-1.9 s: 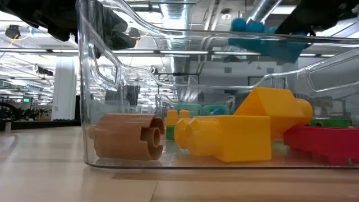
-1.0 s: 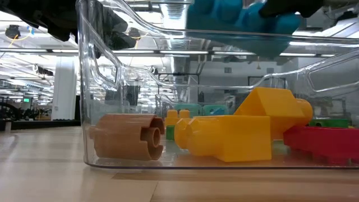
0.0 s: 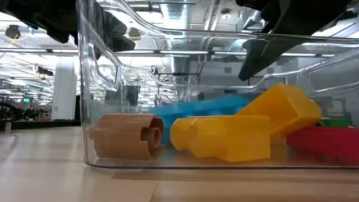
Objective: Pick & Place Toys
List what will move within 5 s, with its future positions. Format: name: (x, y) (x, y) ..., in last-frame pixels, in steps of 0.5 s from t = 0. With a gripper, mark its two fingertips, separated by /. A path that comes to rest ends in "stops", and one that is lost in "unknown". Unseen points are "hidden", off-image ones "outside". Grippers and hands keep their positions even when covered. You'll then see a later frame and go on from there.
flat blue studded brick: hidden hidden hidden hidden hidden hidden hidden hidden (298, 11) (299, 6) (275, 19)
robot's right gripper: (265, 59)/(242, 78) (258, 24)/(247, 44) (286, 72)/(289, 74) (277, 104)/(273, 101) (274, 125)/(265, 116) (267, 140)/(261, 134) (268, 139)/(265, 137) (278, 130)/(274, 129) (285, 48)/(277, 55) outside/(282, 1) (263, 7)/(253, 24)

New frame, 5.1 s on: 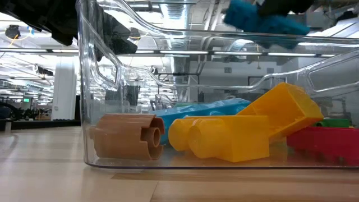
flat blue studded brick: (266, 25) (277, 58) (277, 89) (278, 108) stops
robot's right gripper: (261, 16)/(250, 34) (272, 55)/(261, 68) (281, 49)/(264, 66) (315, 36)/(298, 46) (346, 72)/(318, 79) (349, 99)/(305, 99) (349, 124)/(303, 117) (351, 124)/(303, 119) (358, 151)/(305, 137) (350, 146)/(314, 137) (346, 119)/(312, 117)

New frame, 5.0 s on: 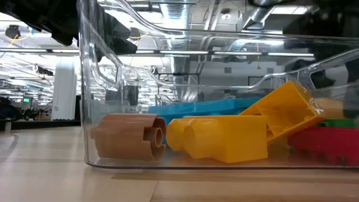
yellow block: (325, 111) (313, 54) (303, 7) (292, 30) (276, 65) (263, 93) stops
robot's left gripper: (136, 49)/(130, 35) (136, 49)/(130, 35) (136, 49)/(130, 35) (136, 49)/(130, 36) (136, 50)/(130, 37) (140, 48)/(140, 43) (166, 80)/(167, 81) (175, 96)/(177, 96) (173, 119)/(175, 120) (175, 122)/(175, 123) (174, 96)/(175, 96)
robot's right gripper: (346, 119)/(312, 117) (334, 67)/(304, 76) outside (307, 14)/(266, 37) (294, 14)/(253, 41) outside/(251, 22) outside/(261, 27) outside/(266, 24) outside/(271, 24) outside/(271, 25) outside/(276, 25)

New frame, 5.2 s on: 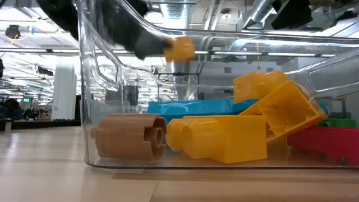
yellow two-stud block: (179, 49) (140, 1) (195, 19) (153, 105) (150, 111) stops
robot's left gripper: (172, 52)/(172, 48) outside (185, 24)/(180, 11) (182, 30)/(173, 14) (166, 13)/outside (140, 35)/(135, 21) (137, 32)/(131, 16) (135, 27)/(127, 10) stops
robot's right gripper: outside/(277, 26) outside/(277, 28) outside/(279, 31) outside/(279, 31) (256, 33)/(252, 47) (218, 73)/(231, 81) (209, 102)/(226, 101) (212, 123)/(229, 118) (215, 124)/(224, 121) (218, 121)/(218, 121) (218, 72)/(219, 72)

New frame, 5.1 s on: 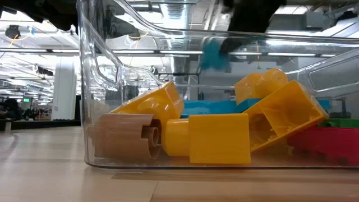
rounded blue block: (215, 56) hidden (224, 4) (228, 18) (235, 79) (232, 79) (229, 80) stops
robot's right gripper: (221, 58)/(221, 58) outside outside outside outside/(241, 2) outside/(241, 23) (216, 63)/(229, 69) (208, 90)/(228, 97) (205, 122)/(228, 123) (202, 123)/(225, 125) (198, 118)/(223, 121)

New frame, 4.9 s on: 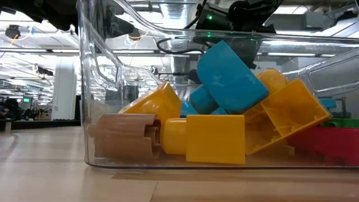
robot's left gripper: (134, 28)/(125, 11) (134, 27)/(126, 10) (134, 26)/(126, 9) (133, 26)/(124, 9) (133, 29)/(124, 12) (134, 30)/(126, 13) (152, 32)/(153, 18) (159, 16)/outside (165, 23)/(167, 5) (180, 27)/(183, 8) (183, 30)/(186, 16)
robot's right gripper: (199, 119)/(223, 122) (195, 116)/(220, 121) (198, 132)/(224, 134) (203, 141)/(225, 139) (209, 131)/(224, 130) (204, 92)/(216, 92) (189, 58)/(200, 57) (183, 32)/(195, 31) (182, 30)/(194, 27) stops

